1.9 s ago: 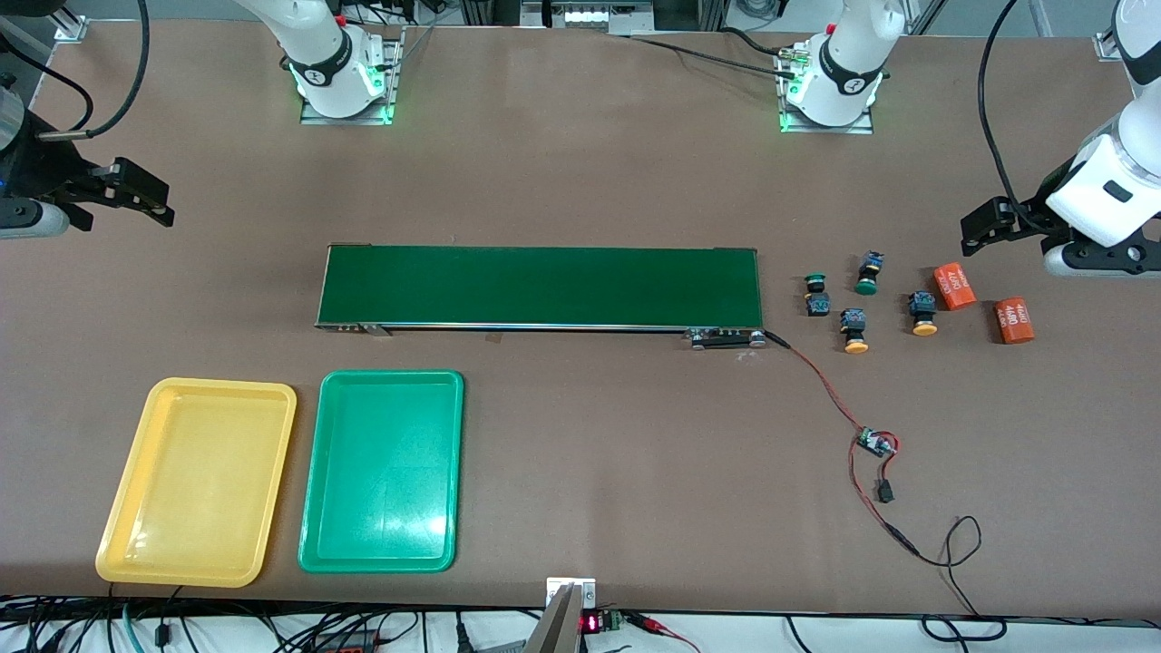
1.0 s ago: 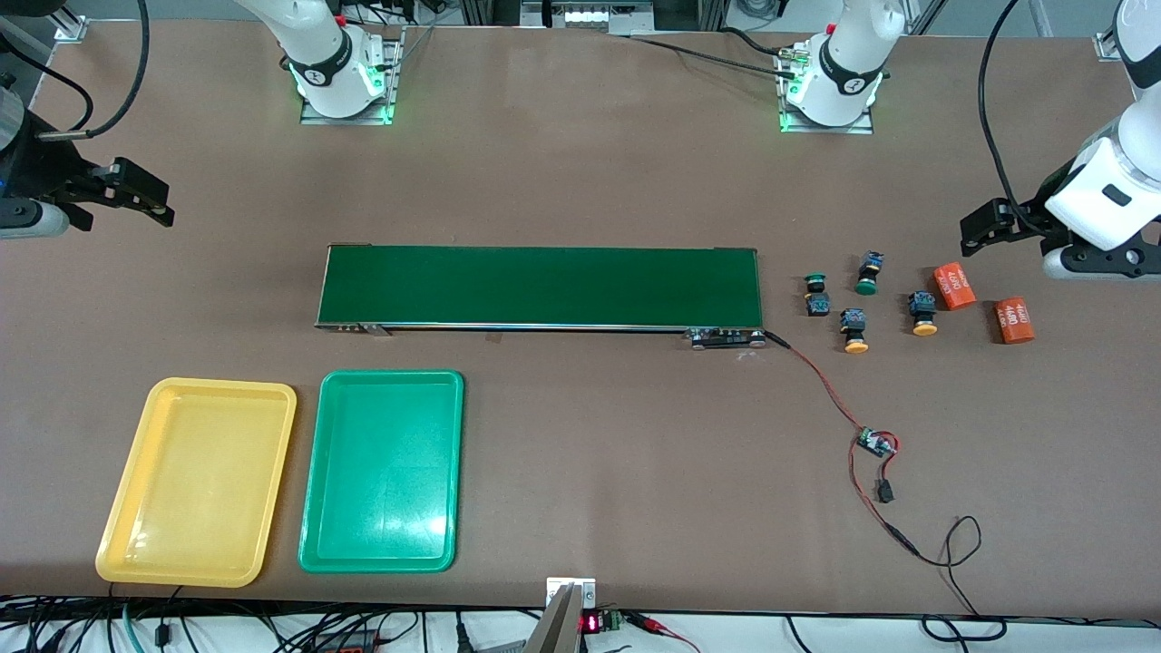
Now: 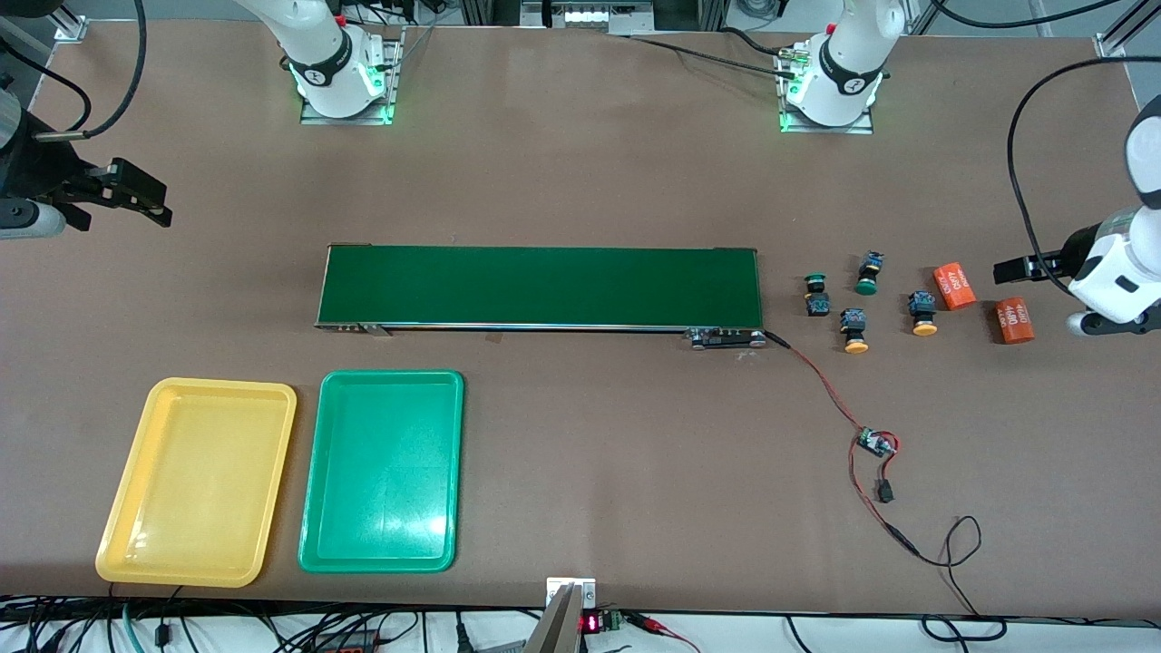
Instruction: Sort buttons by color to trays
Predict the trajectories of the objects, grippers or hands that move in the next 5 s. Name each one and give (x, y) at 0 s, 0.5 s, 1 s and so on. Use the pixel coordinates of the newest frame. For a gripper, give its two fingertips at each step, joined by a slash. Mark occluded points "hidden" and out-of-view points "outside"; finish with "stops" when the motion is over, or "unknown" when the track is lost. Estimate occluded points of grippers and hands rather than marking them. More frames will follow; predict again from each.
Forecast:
orange cylinder: (954, 285) (954, 285) (954, 285) (960, 287) (957, 285) (942, 278) hidden hidden hidden (706, 278) (692, 283)
robot's left gripper: (997, 278)/(1060, 271) (971, 293)/(1025, 285) (951, 287)/(997, 278) (940, 290)/(975, 282) (958, 282)/(983, 278) (930, 275)/(959, 277) (822, 275)/(849, 284) (768, 275)/(793, 287) (731, 268)/(753, 283) (710, 262)/(718, 287) (691, 266)/(692, 299)

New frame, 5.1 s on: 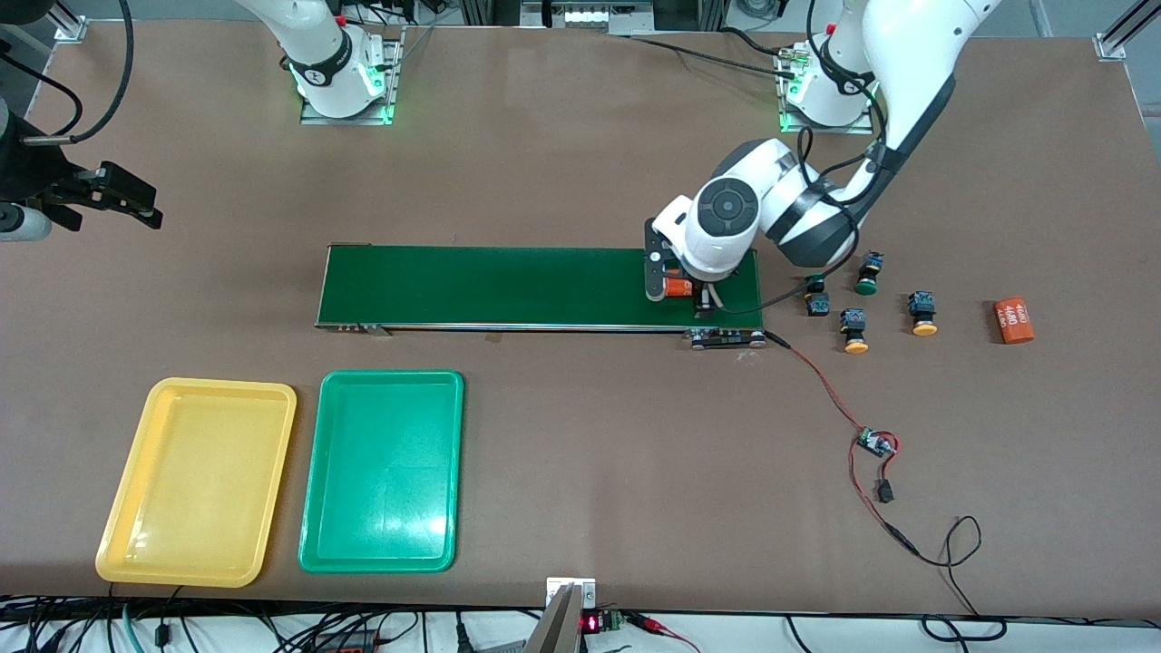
orange cylinder: (688, 285) (677, 281) (668, 280) (656, 279) (645, 279) (635, 279) (624, 279) (613, 279) (602, 279) (591, 279) (580, 279)
yellow push button: (854, 330) (854, 330) (854, 330) (854, 330) (854, 330) (857, 332) hidden hidden hidden (663, 281) (653, 281)
robot's left gripper: (695, 263)/(698, 304) (775, 278)/(803, 323) (849, 308)/(900, 326) (830, 323)/(879, 328) (829, 330)/(872, 333) (841, 331)/(861, 333) (828, 327)/(851, 330) (706, 293)/(728, 296) (661, 279)/(700, 281) (732, 289)/(787, 291) (881, 313)/(935, 314)

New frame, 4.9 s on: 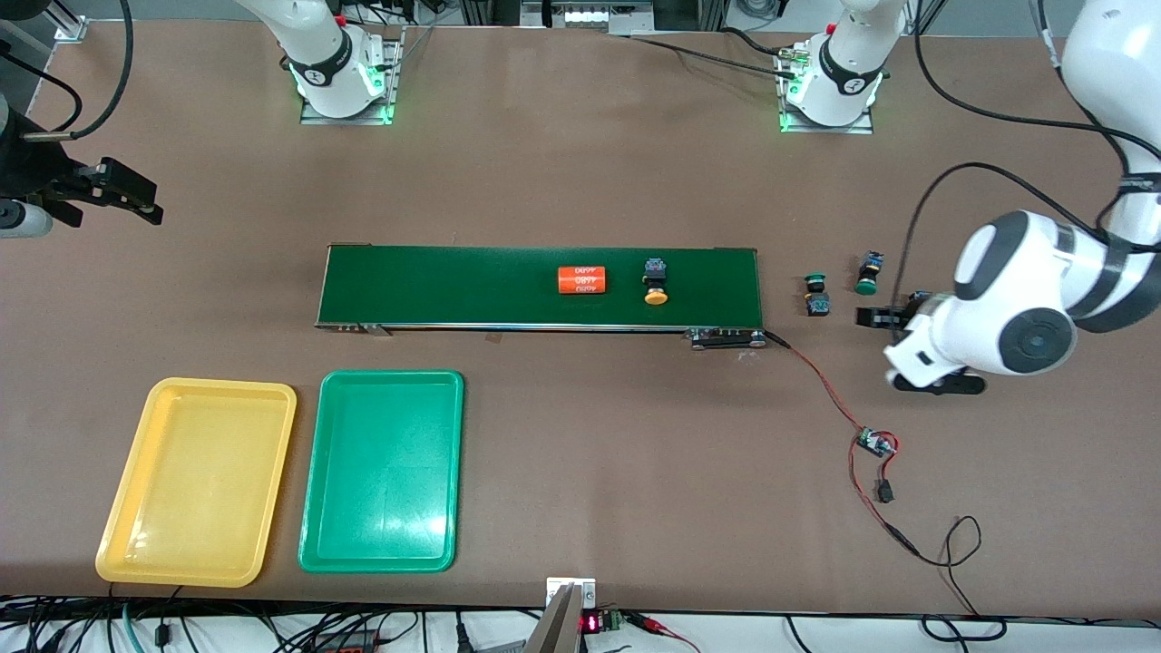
orange cylinder: (582, 279) (572, 279) (559, 279) (548, 279) (537, 279) (526, 279) (515, 279) (505, 279) (494, 279) (483, 278) (472, 278)
yellow push button: (655, 281) (644, 281) (633, 281) (623, 281) (611, 281) (600, 281) (589, 281) (579, 280) (569, 279) (557, 279) (546, 279)
yellow push button: (923, 312) (923, 312) (923, 312) (918, 312) hidden hidden hidden hidden (660, 283) (651, 283) (641, 283)
robot's left gripper: (865, 313)/(920, 315) (899, 313)/(951, 315) (896, 308)/(940, 310) (906, 309)/(928, 310) (888, 303)/(911, 306) (753, 274)/(776, 276) (677, 280)/(699, 281) (681, 282)/(729, 281) (787, 298)/(841, 293) (800, 298)/(850, 296) (798, 298)/(835, 298)

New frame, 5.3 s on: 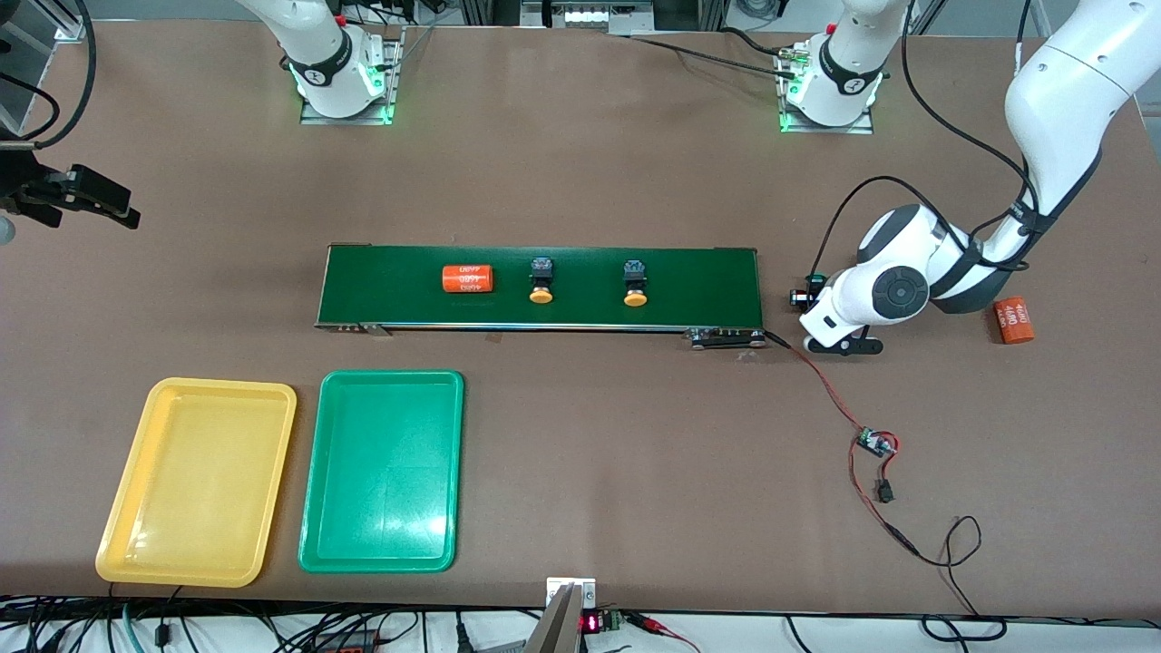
orange cylinder: (466, 278) (457, 278) (447, 278) (437, 278) (426, 278) (415, 278) (405, 278) (394, 278) (383, 276) (371, 276) (360, 276)
yellow push button: (541, 279) (531, 279) (521, 279) (511, 279) (501, 279) (492, 279) (483, 279) (420, 324) (301, 367) (238, 394) (229, 414)
yellow push button: (635, 283) (625, 283) (614, 283) (605, 283) (595, 283) (584, 282) (573, 281) (561, 281) (550, 281) (538, 281) (527, 281)
green push button: (816, 294) hidden hidden (698, 292) (693, 292) (682, 292) (671, 292) (659, 292) (648, 292) (637, 292) (626, 292)
orange cylinder: (1014, 319) (1014, 319) (1014, 319) (1014, 319) hidden hidden (1014, 319) (1014, 319) (1009, 324) (966, 335) hidden
robot's left gripper: (802, 299)/(823, 299) (782, 302)/(804, 304) (699, 292)/(721, 293) (690, 301)/(733, 302) (778, 305)/(835, 304) (915, 319)/(971, 315) (978, 310)/(1032, 306) (993, 317)/(1041, 317) (997, 319)/(1022, 321) (970, 331)/(997, 340) (853, 323)/(871, 344)
robot's right gripper: (62, 220)/(134, 222) (121, 265)/(191, 261) (269, 284)/(331, 284) (402, 270)/(459, 272) (443, 272)/(494, 273) (466, 274)/(514, 273) (461, 276)/(502, 277) (439, 313)/(460, 316) (277, 370)/(299, 373) (225, 391)/(248, 393) (220, 412)/(242, 414)

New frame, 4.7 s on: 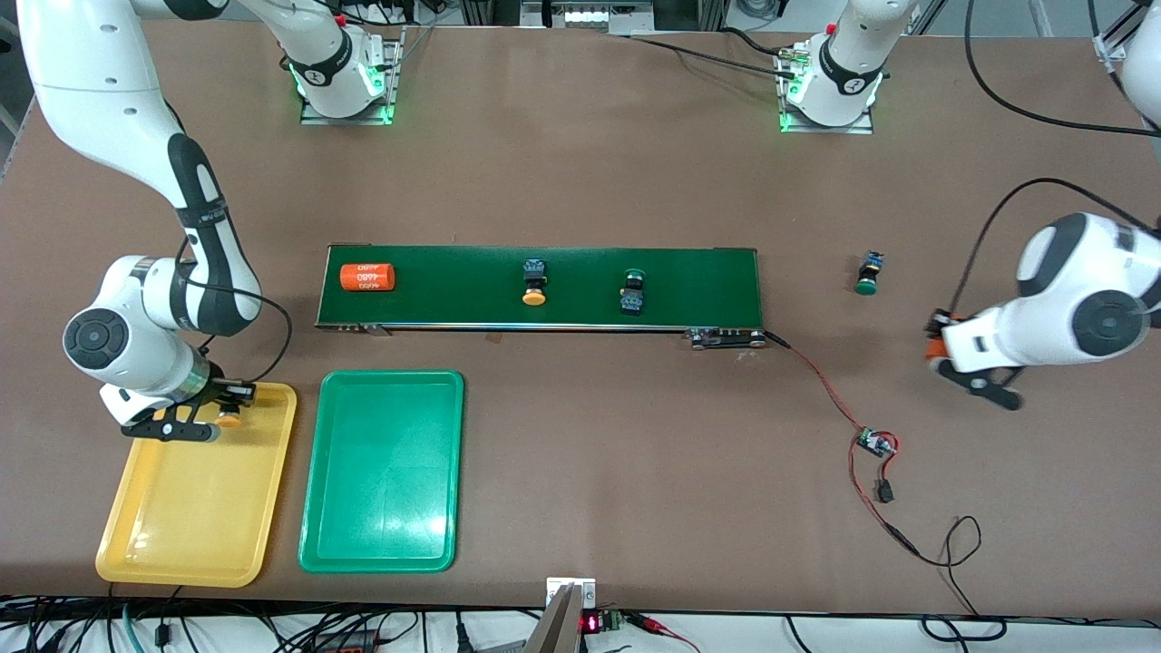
orange cylinder: (366, 276) (357, 276) (345, 276) (334, 276) hidden hidden (265, 290) stops
yellow push button: (229, 403) (229, 420) (236, 433) stops
yellow push button: (533, 281) (524, 281) (514, 281) (503, 281) (492, 281) (481, 281) (470, 281) (460, 281) (445, 292) (373, 334) (238, 389)
green push button: (633, 292) (622, 292) (612, 292) (601, 292) (590, 292) (578, 291) (567, 290) (557, 290) (546, 290) (535, 290) (524, 290)
orange cylinder: (943, 339) hidden (715, 299) (695, 290) (690, 287) (680, 286) (669, 285) (658, 285) (647, 285) (637, 285) (626, 285)
robot's left gripper: (934, 333)/(960, 346) (813, 311)/(825, 336) (721, 288)/(725, 314) (702, 278)/(704, 307) (752, 275)/(768, 326) (815, 281)/(860, 322) (879, 299)/(936, 320) (902, 293)/(957, 301) (850, 260)/(898, 269) (840, 259)/(885, 272) (863, 267)/(900, 282)
robot's right gripper: (221, 399)/(244, 401) (220, 419)/(243, 421) (213, 429)/(245, 432) (213, 409)/(265, 413) (344, 340)/(396, 342) (435, 285)/(486, 292) (436, 271)/(486, 277) (437, 274)/(485, 280) (443, 281)/(466, 284) (365, 340)/(387, 346) (222, 386)/(247, 389)

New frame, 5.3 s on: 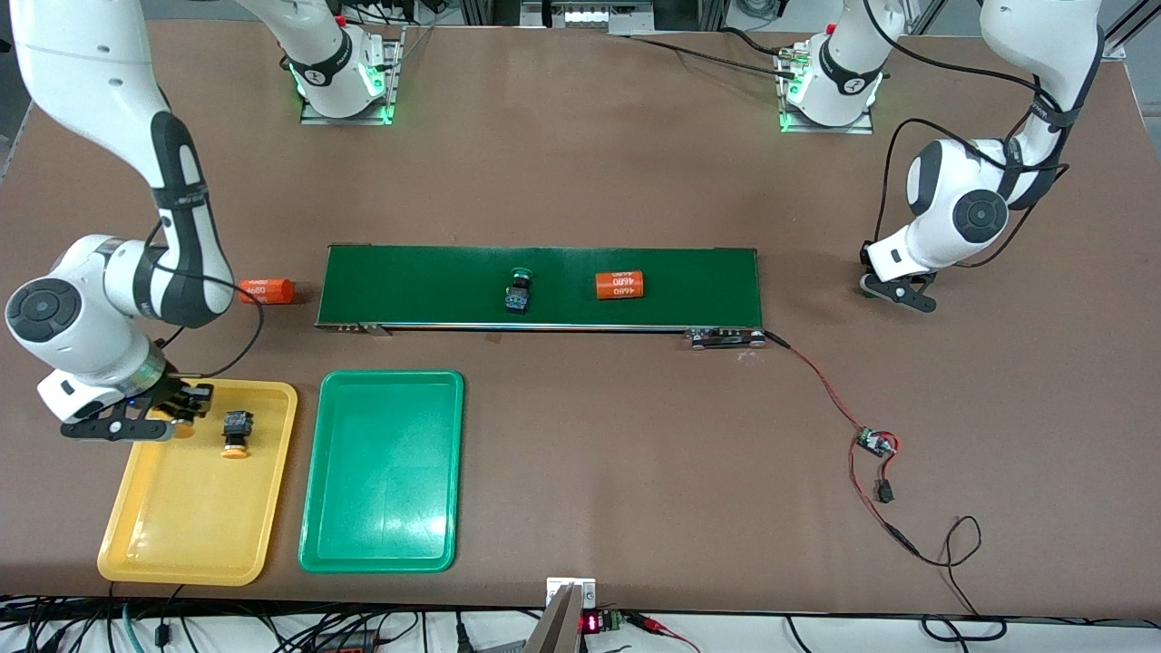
yellow push button: (183, 412) (178, 423) (184, 431) stops
green push button: (517, 290) (508, 290) (498, 290) (487, 290) (478, 290) (467, 290) (456, 290) (444, 293) (412, 332) (380, 370) (350, 406)
orange cylinder: (619, 285) (609, 285) (597, 285) (588, 285) (577, 285) (567, 285) (556, 285) (545, 285) (534, 284) (522, 284) (512, 283)
green push button: hidden hidden hidden hidden hidden (677, 283) (667, 283) (656, 283) (644, 283) (633, 283) (622, 283)
robot's left gripper: (870, 270)/(887, 277) (877, 268)/(892, 275) (820, 270)/(836, 278) (721, 264)/(737, 266) (675, 275)/(692, 276) (678, 269)/(725, 271) (814, 268)/(873, 265) (933, 232)/(1005, 226) (955, 226)/(1029, 226) stops
robot's right gripper: (172, 411)/(198, 411) (168, 423)/(193, 423) (164, 432)/(194, 432) (147, 419)/(204, 417) (236, 363)/(292, 361) (362, 303)/(415, 310) (408, 286)/(458, 298) (421, 287)/(468, 300) (428, 294)/(450, 301) (391, 339)/(412, 345) (334, 419)/(356, 422)

